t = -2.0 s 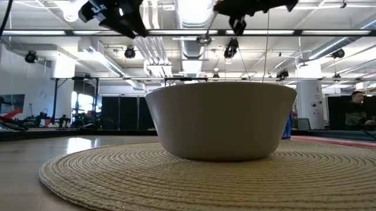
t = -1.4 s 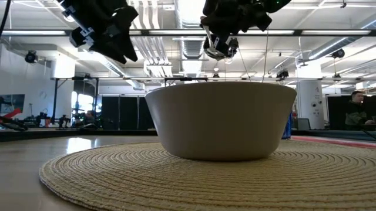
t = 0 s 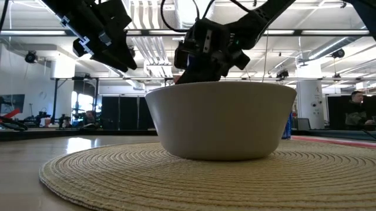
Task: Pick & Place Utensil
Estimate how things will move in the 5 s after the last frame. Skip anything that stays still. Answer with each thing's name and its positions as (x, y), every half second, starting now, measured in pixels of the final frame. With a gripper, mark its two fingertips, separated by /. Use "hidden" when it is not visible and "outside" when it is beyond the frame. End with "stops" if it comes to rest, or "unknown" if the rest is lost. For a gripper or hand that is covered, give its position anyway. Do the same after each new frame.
robot's left gripper: (126, 68)/(135, 67) (127, 68)/(135, 66) (127, 68)/(135, 66) (127, 68)/(136, 66) (129, 67)/(138, 65) (137, 76)/(145, 75) (148, 75)/(154, 72) stops
robot's right gripper: (176, 86)/(176, 86) (177, 89)/(177, 89) (181, 89)/(180, 95) (196, 61)/(193, 71) (233, 34)/(229, 41) (266, 43)/(265, 49) (303, 66)/(304, 71) (329, 67)/(332, 72) (349, 96)/(356, 99) (356, 118)/(371, 120) (344, 128)/(356, 130)

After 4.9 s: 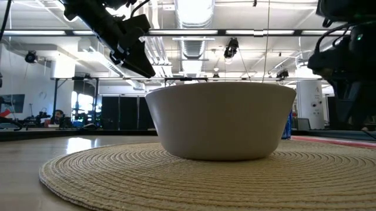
pink straw: (330, 141) (330, 141) (331, 141) (331, 138) (330, 128) (331, 114) (323, 99) (288, 56) (257, 27) (233, 14) (220, 10)
robot's left gripper: (149, 76)/(153, 74) (149, 75)/(153, 74) (149, 75)/(153, 74) (149, 75)/(153, 74) (150, 76)/(153, 74) (159, 66)/(164, 62) (166, 57)/(171, 52) (182, 38)/(186, 29) (198, 28)/(200, 17) (206, 28)/(207, 17) (210, 16)/(209, 2)
robot's right gripper: (342, 122)/(355, 124) (348, 142)/(360, 141) (355, 148)/(362, 147) (371, 146)/(371, 146) outside (355, 117)/(355, 117) (337, 104)/(337, 104) (302, 63)/(302, 63) (270, 35)/(270, 35) (242, 33)/(242, 33) (223, 20)/(223, 20)

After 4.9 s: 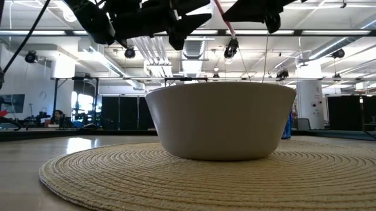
pink straw: (221, 10) (216, 10) (214, 9) (214, 11) (212, 22) (211, 35) (212, 38) (211, 42) (211, 42) (216, 42) (239, 34)
robot's left gripper: (210, 17)/(209, 3) (209, 4)/outside outside outside (210, 11)/(210, 11) (212, 23)/(212, 23) (213, 24)/(213, 24) (213, 31)/(213, 31) (212, 40)/(212, 40) (212, 41)/(212, 40) (210, 46)/(211, 37)
robot's right gripper: (223, 20)/(223, 20) (217, 22)/(217, 22) (216, 22)/(216, 22) (216, 22)/(216, 22) (222, 11)/(225, 18) outside outside outside outside outside outside

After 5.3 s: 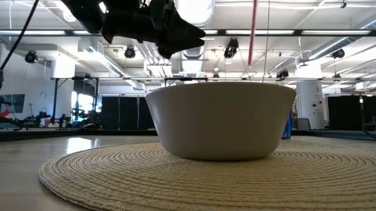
pink straw: (253, 29) (270, 42) (267, 57) (263, 71) (260, 80) stops
robot's left gripper: (203, 43)/(204, 36) (179, 47)/(181, 43) (175, 50)/(175, 47) (174, 51)/(175, 47) (174, 51)/(175, 47) (174, 51)/(175, 48) (174, 52)/(175, 48) (174, 52)/(175, 48) (174, 52)/(175, 48) (174, 52)/(175, 48) (171, 57)/(173, 52)
robot's right gripper: outside (262, 6)/(262, 6) (256, 40)/(256, 40) (249, 58)/(249, 58) (244, 72)/(244, 72) (245, 71)/(245, 71) (244, 65)/(249, 68) (256, 52)/(261, 57) (268, 22)/(269, 32) outside/(280, 7) outside/(322, 15)

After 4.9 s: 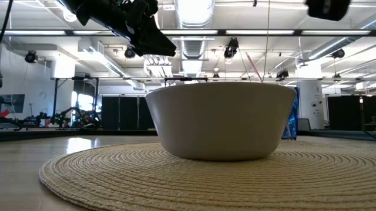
robot's left gripper: (173, 54)/(174, 49) (167, 63)/(168, 58) (161, 57)/(159, 49) (159, 55)/(157, 48) (159, 55)/(157, 48) (159, 55)/(157, 48) (159, 55)/(157, 47) (159, 55)/(157, 47) (158, 55)/(159, 45) (168, 41)/(171, 26) (171, 30)/(173, 11)
robot's right gripper: outside/(306, 2) outside outside outside outside outside outside outside outside outside outside

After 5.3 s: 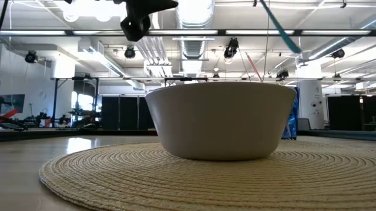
teal-handled fork: (272, 16) (230, 20) (212, 34) (202, 48) (203, 50) (201, 53) (199, 54) (198, 54) (197, 53) stops
robot's left gripper: (176, 4)/outside (177, 8)/outside (173, 14)/outside (178, 39)/(181, 25) (182, 56)/(187, 45) (184, 63)/(187, 57) (185, 60)/(186, 59) (186, 59)/(186, 59) (184, 60)/(184, 60) (181, 63)/(181, 63) (174, 57)/(174, 57)
robot's right gripper: outside (216, 5)/(215, 4) (202, 39)/(202, 39) (200, 50)/(200, 49) (201, 51)/(200, 50) (201, 51)/(200, 51) (200, 51)/(200, 50) (200, 51)/(200, 50) (202, 52)/(197, 45) (203, 49)/(197, 40) (207, 35)/(202, 26)

